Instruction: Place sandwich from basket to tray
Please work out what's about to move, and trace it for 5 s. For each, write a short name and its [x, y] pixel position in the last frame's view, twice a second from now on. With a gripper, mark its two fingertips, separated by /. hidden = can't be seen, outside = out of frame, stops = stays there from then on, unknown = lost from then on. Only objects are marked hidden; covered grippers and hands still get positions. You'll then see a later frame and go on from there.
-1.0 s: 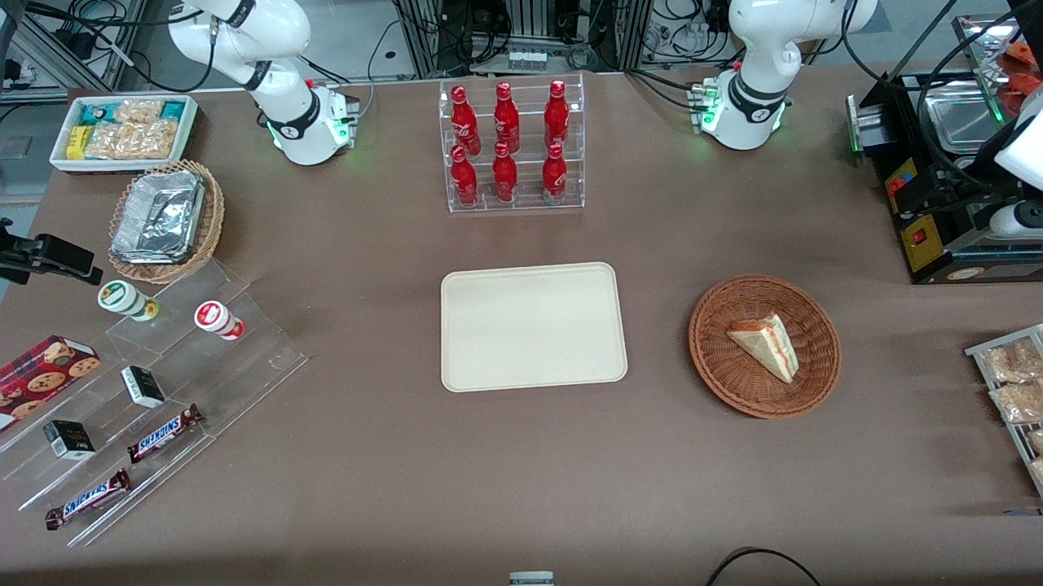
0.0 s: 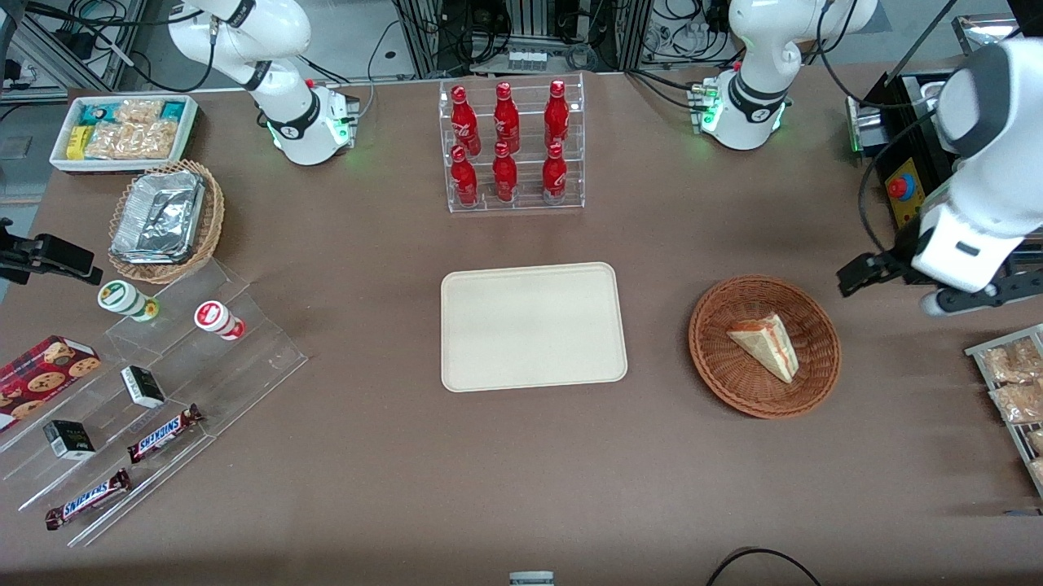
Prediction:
triangular sandwich: [768, 345] [768, 345] [768, 345] [768, 345] [768, 345] [768, 345] [768, 345] [772, 346] [775, 343] [705, 329] [590, 322]
gripper: [845, 290]/[902, 278] [802, 317]/[841, 291] [773, 316]/[808, 290] [771, 320]/[805, 294] [764, 328]/[797, 302] [761, 334]/[793, 308] [755, 342]/[786, 317] [759, 343]/[773, 331] [787, 331]/[795, 324] [688, 307]/[698, 303] [568, 303]/[578, 302]

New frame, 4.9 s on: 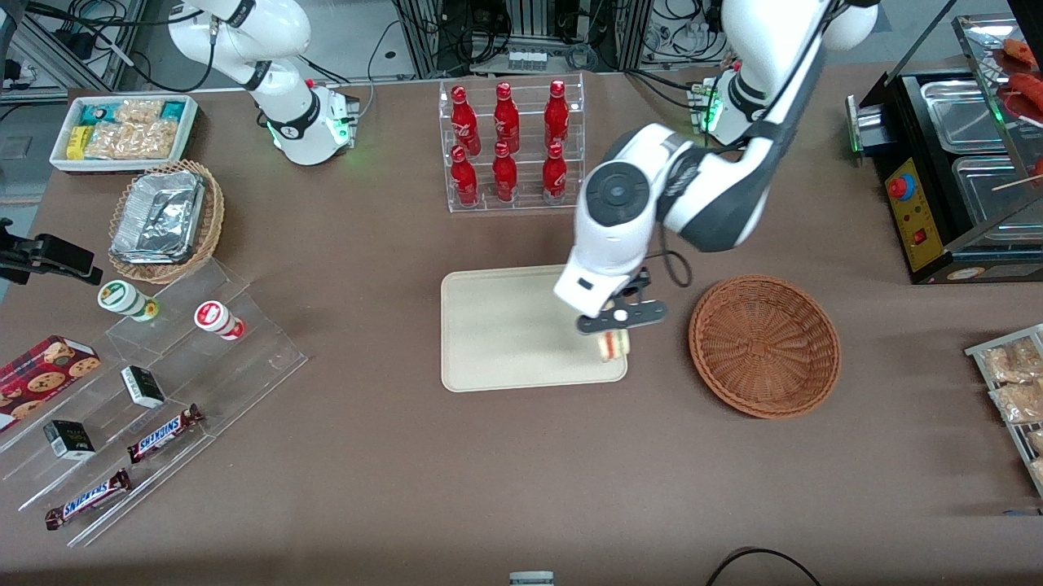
triangular sandwich: [611, 324] [539, 316] [531, 322] stops
gripper: [596, 303]/[606, 302] [535, 297]/[544, 297] [530, 308]/[538, 308] [521, 309]/[536, 309] [504, 297]/[551, 297] [599, 292]/[657, 279] [743, 278]/[807, 267] [822, 259]/[889, 251] [872, 224]/[941, 224] [887, 230]/[956, 230] [899, 248]/[970, 247]

